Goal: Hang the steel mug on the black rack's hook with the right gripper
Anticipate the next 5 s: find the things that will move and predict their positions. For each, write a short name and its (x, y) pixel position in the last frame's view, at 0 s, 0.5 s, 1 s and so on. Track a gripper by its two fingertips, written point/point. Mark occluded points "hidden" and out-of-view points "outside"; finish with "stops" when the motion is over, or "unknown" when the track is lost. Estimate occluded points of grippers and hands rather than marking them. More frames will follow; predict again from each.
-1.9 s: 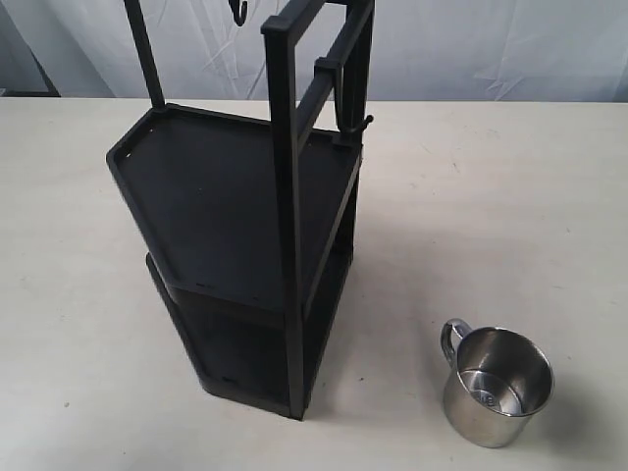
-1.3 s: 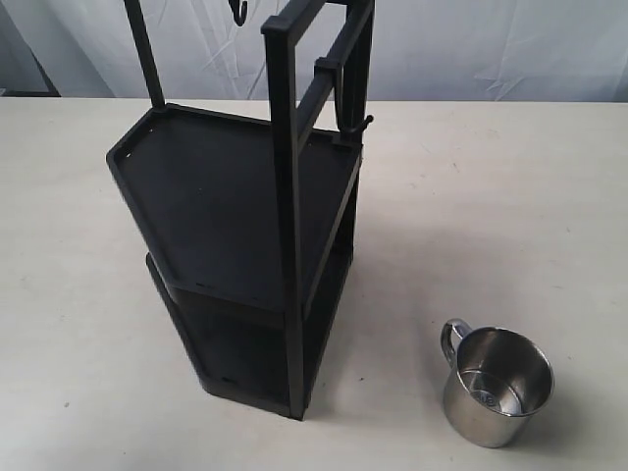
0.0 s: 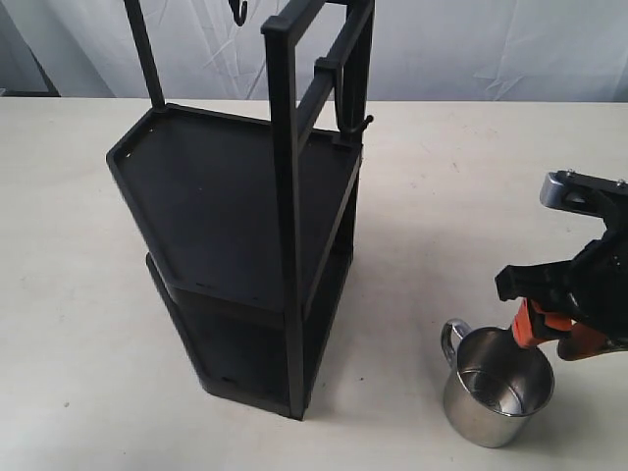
steel mug: (496, 385) (496, 385) (496, 378) (496, 363) (498, 257) (495, 177) (451, 149) (446, 149) (451, 136) (468, 107) (452, 118)
right gripper: (521, 343)/(563, 355) (531, 361)/(556, 371) (539, 369)/(552, 378) (541, 360)/(553, 368) (548, 269)/(559, 273) (553, 177)/(566, 177) (510, 150)/(524, 148) (506, 147)/(520, 145) (513, 131)/(526, 130) (534, 96)/(546, 95) (518, 104)/(532, 103)

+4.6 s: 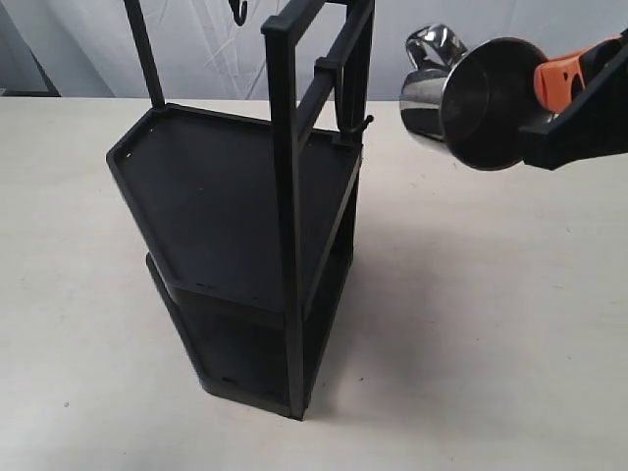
steel mug: (472, 101) (447, 122) hidden hidden hidden (435, 124) (421, 149) (417, 170) (396, 186) (386, 196) (382, 201)
black rack with hooks: (249, 211) (249, 211) (249, 211) (249, 211) (249, 211) (249, 211) (249, 211) (248, 212) (239, 216) (235, 218) (233, 220)
right gripper: (538, 89)/(551, 88) (513, 107)/(527, 106) outside outside outside (488, 99)/(501, 99) (472, 122)/(486, 121) (468, 143)/(481, 141) (443, 164)/(456, 161) (430, 177)/(443, 172) (426, 182)/(439, 177)

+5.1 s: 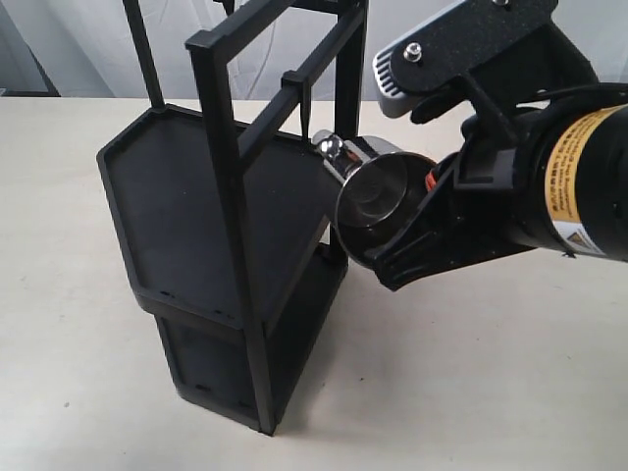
steel mug: (382, 201) (339, 215) (347, 214) stops
right gripper: (426, 183)/(439, 178) (409, 215)/(428, 201) (485, 175)/(504, 159) (559, 114)/(581, 100) outside outside outside outside outside outside outside

